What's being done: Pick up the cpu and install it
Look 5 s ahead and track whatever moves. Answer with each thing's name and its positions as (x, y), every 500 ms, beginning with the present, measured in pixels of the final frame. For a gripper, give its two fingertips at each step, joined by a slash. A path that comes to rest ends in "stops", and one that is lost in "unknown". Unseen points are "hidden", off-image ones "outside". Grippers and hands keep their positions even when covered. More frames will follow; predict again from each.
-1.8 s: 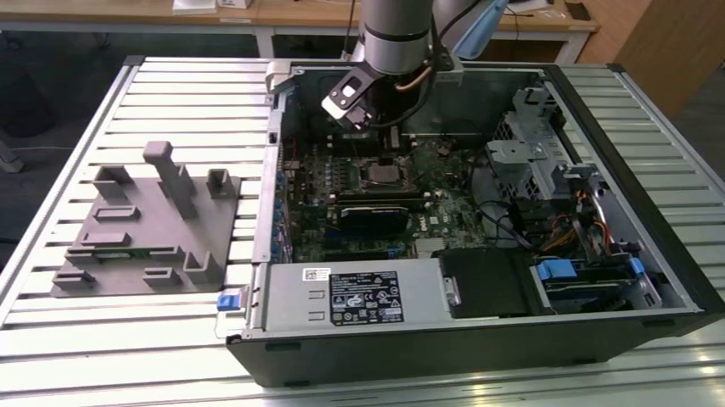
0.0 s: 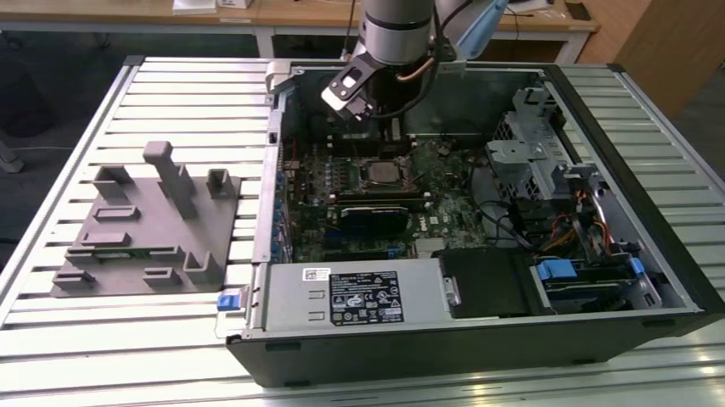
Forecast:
gripper: (386, 165)/(386, 164) (386, 163)/(386, 163) (387, 159)/(387, 158) (387, 154)/(387, 154) (388, 154)/(388, 154) (388, 159)/(388, 159) (394, 159)/(394, 159) (395, 158)/(395, 157) (395, 155)/(395, 155) (402, 155)/(402, 155) (413, 155)/(413, 154)

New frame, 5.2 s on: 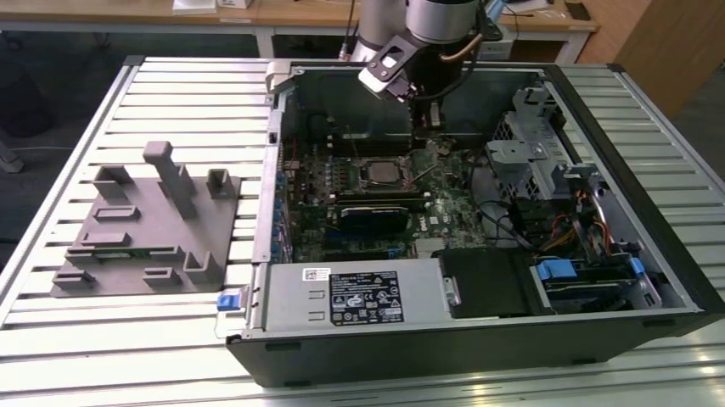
gripper: (416, 154)/(416, 154) (423, 153)/(423, 153) (429, 152)/(429, 152) (434, 152)/(434, 152) (439, 152)/(439, 152) stops

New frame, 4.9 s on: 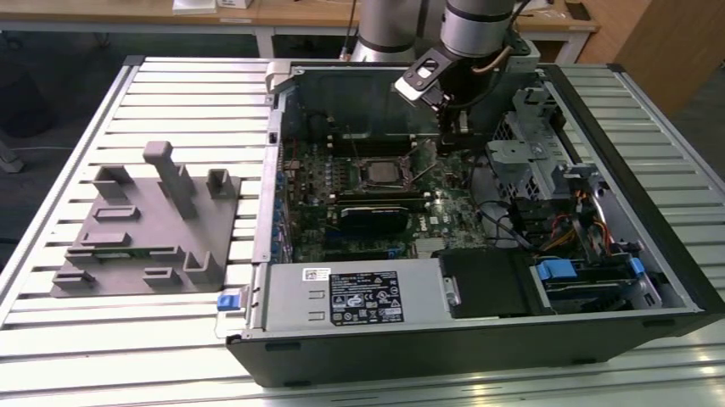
metal CPU socket load plate: (423, 162) (420, 161) (417, 160) (415, 159) (412, 158) (410, 158) (408, 158) (406, 157) (402, 160) (397, 164) (392, 167)
gripper: (442, 157)/(442, 157) (440, 157)/(440, 157) (436, 157)/(436, 157) (433, 157)/(433, 157) (431, 157)/(431, 157) (431, 157)/(431, 157) (429, 158)/(429, 157) (424, 158)/(424, 157) (417, 158)/(417, 158) stops

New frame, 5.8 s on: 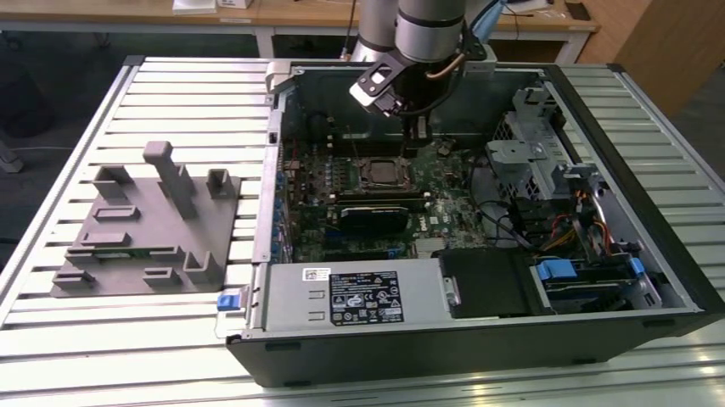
gripper: (408, 163)/(408, 162) (405, 163)/(405, 163) (403, 166)/(403, 166) (395, 170)/(395, 170) (386, 172)/(386, 172) (379, 174)/(379, 174) (374, 178)/(374, 177) (374, 180)/(374, 180) (373, 182)/(373, 182) (374, 177)/(374, 177) (376, 176)/(376, 176)

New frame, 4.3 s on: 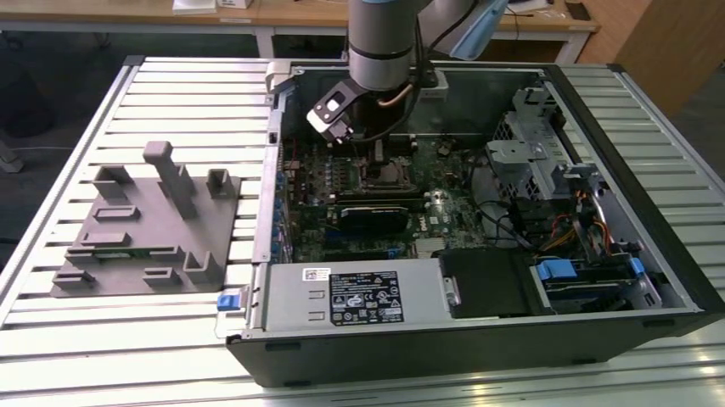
gripper: (374, 180)/(374, 179) (374, 176)/(374, 176) (379, 176)/(379, 176) (382, 176)/(382, 175) (386, 176)/(386, 175) (387, 176)/(387, 175) (387, 174)/(387, 173) (388, 169)/(388, 169) (389, 160)/(389, 160) (390, 151)/(390, 150) (391, 149)/(391, 149)

